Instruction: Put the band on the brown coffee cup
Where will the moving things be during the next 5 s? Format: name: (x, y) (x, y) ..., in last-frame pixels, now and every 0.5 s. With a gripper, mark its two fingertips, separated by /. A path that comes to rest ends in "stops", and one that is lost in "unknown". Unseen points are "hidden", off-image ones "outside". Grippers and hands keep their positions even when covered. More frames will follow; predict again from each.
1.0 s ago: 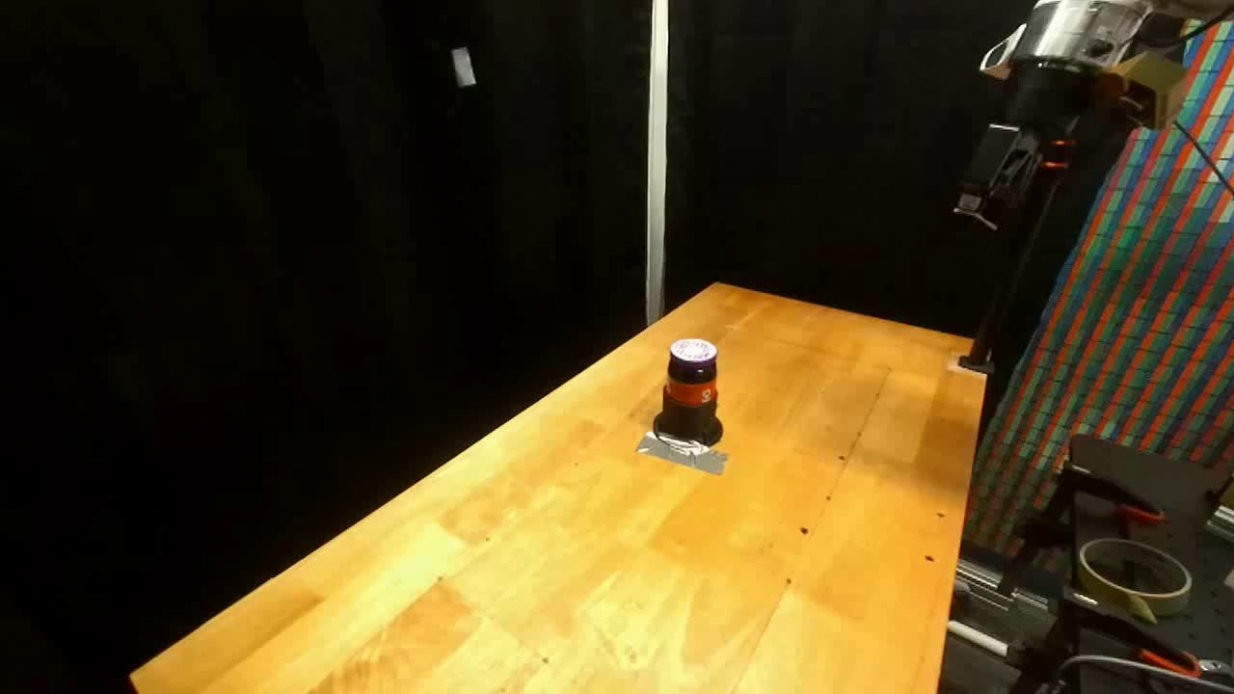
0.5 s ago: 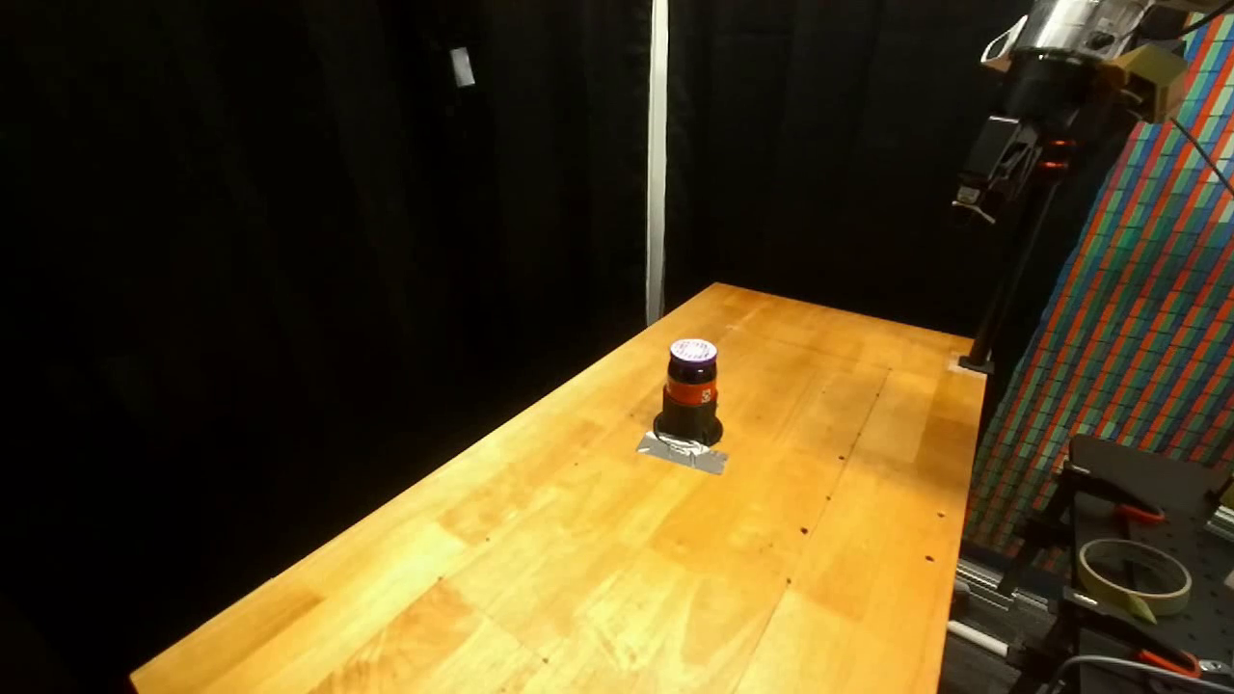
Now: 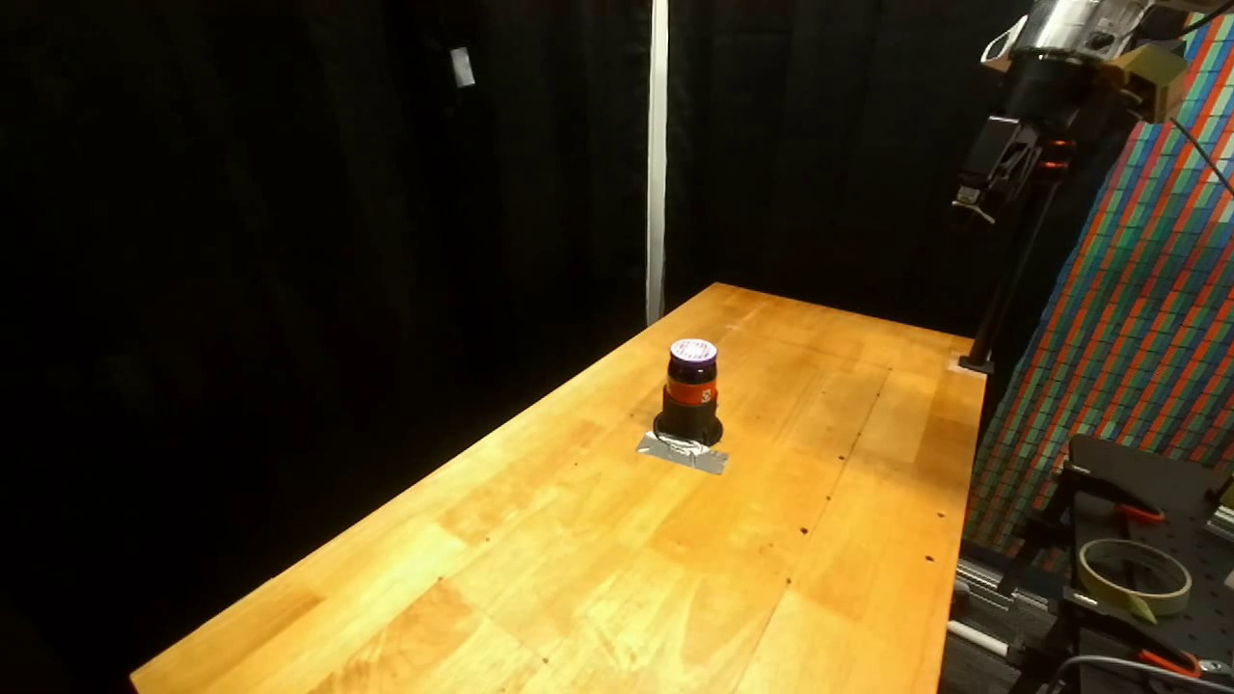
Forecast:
thin rubber band: (978, 212) (978, 214) (886, 251) (788, 292) (715, 321) (665, 340) (661, 353) (661, 366) (666, 377) (676, 378) (684, 366)
gripper: (975, 231)/(955, 226) (974, 232)/(955, 228) (927, 242)/(899, 258) (830, 254)/(800, 283) (752, 271)/(720, 297) (705, 294)/(676, 319) (688, 319)/(660, 343) (684, 339)/(658, 363) (695, 349)/(669, 375) (702, 354)/(677, 380) (716, 356)/(691, 379)

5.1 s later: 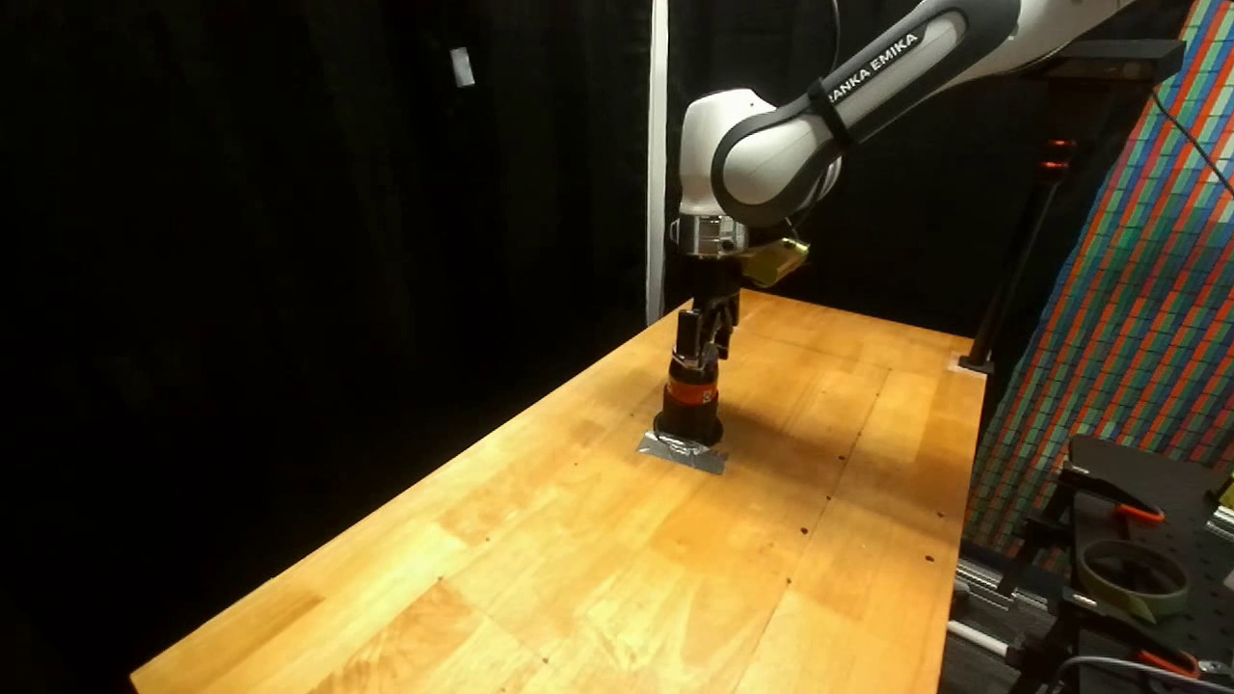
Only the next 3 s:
gripper: (720, 358)/(696, 380) (743, 370)/(721, 392) (726, 377)/(702, 400) (727, 376)/(701, 399) (734, 384)/(720, 398) (734, 377)/(733, 378) (745, 355)/(745, 355)

